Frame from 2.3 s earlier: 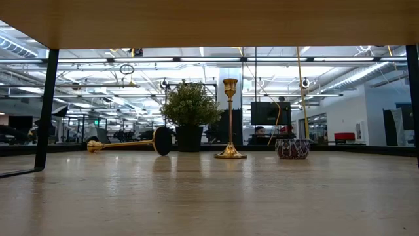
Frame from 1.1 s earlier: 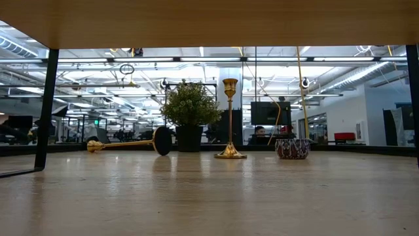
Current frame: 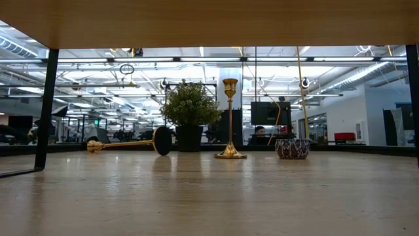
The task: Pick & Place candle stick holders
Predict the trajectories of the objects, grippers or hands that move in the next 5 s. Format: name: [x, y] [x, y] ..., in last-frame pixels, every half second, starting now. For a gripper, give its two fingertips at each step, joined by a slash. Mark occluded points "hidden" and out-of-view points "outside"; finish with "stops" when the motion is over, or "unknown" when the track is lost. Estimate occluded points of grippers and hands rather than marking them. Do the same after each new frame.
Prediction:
right gripper: outside outside outside outside outside outside outside outside [248, 66]/[250, 68] [249, 72]/[251, 74] [251, 77]/[253, 79]

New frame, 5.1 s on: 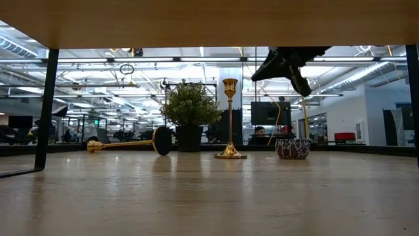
left gripper: outside outside outside [107, 56]/[121, 54] [112, 90]/[125, 87] [113, 100]/[127, 97] [114, 109]/[128, 107] [116, 113]/[130, 111] [117, 106]/[132, 103] [117, 98]/[132, 94] [117, 96]/[131, 90]
right gripper: [251, 79]/[253, 81] [250, 73]/[252, 76] [247, 65]/[249, 68] [253, 69]/[256, 73] [252, 67]/[255, 71] [253, 72]/[255, 76] [253, 77]/[256, 80] [249, 84]/[252, 90] [238, 94]/[242, 104] [230, 103]/[234, 111] [223, 108]/[227, 113]

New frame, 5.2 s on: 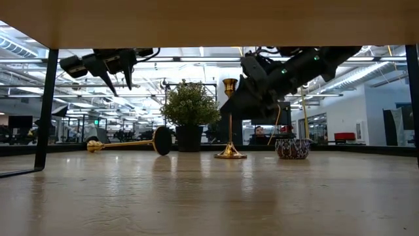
gold candlestick holder: [230, 119] [226, 117] [216, 75] [211, 28] hidden hidden hidden hidden hidden hidden hidden
left gripper: [117, 96]/[130, 90] [117, 96]/[130, 90] [101, 99]/[115, 96] [84, 101]/[99, 100] [59, 96]/[72, 98] [59, 90]/[72, 90] [57, 88]/[69, 88] stops
right gripper: [219, 110]/[223, 113] [220, 112]/[223, 115] [212, 69]/[215, 72] outside outside outside outside outside outside outside outside

